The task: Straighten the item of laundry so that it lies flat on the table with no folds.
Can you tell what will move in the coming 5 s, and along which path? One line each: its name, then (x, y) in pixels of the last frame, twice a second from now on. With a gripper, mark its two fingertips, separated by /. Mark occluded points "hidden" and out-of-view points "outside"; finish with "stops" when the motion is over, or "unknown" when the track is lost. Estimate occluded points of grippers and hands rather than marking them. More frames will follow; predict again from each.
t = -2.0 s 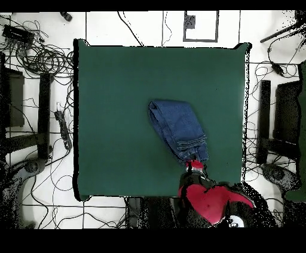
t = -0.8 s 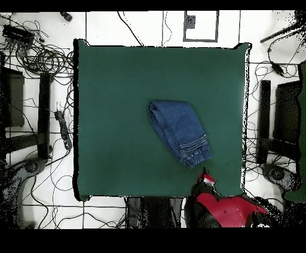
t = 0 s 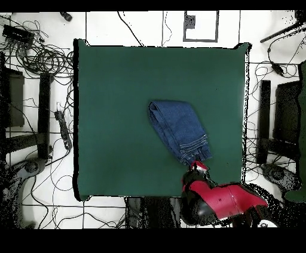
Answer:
gripper: (191, 166)/(196, 159) (183, 161)/(188, 153) (177, 158)/(181, 150) (175, 158)/(179, 150) (175, 157)/(179, 149) (176, 156)/(181, 148) (176, 155)/(180, 147) (178, 155)/(183, 147) (183, 155)/(189, 147) (180, 155)/(185, 147) (177, 155)/(181, 147)

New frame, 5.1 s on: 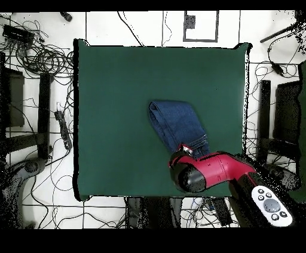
gripper: (177, 155)/(182, 147) (176, 156)/(182, 148) (177, 155)/(183, 148) (179, 156)/(184, 148) (180, 154)/(185, 146) (183, 152)/(188, 144) (184, 151)/(190, 144) (183, 150)/(189, 143) (183, 146)/(183, 146) (183, 146)/(183, 146) (182, 144)/(182, 143)

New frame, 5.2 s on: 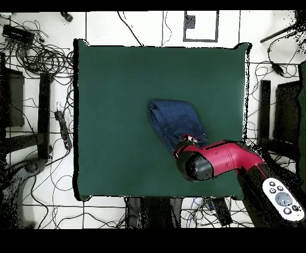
gripper: (183, 142)/(183, 141) (183, 141)/(183, 140) (183, 140)/(183, 140) (180, 142)/(184, 137) (177, 143)/(182, 135) (177, 143)/(182, 135) (177, 143)/(183, 135) (179, 144)/(184, 136) (181, 145)/(186, 137) (181, 146)/(185, 138) (183, 142)/(184, 141)

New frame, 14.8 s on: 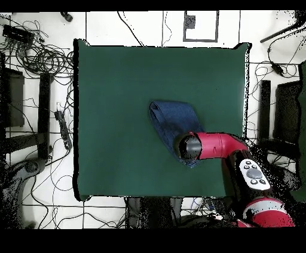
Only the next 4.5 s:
blue denim jeans: (180, 131) (180, 131) (181, 132) (184, 136) (184, 137) (185, 141) (185, 144) (183, 145) (181, 147) (180, 148)
gripper: (187, 143)/(188, 143) (190, 143)/(190, 143) (194, 147)/(195, 147) (197, 151)/(197, 150) (198, 153)/(198, 152) (198, 161)/(198, 161) (190, 168)/(190, 167) (180, 169)/(181, 169) (178, 178)/(179, 177) (184, 179)/(184, 179)

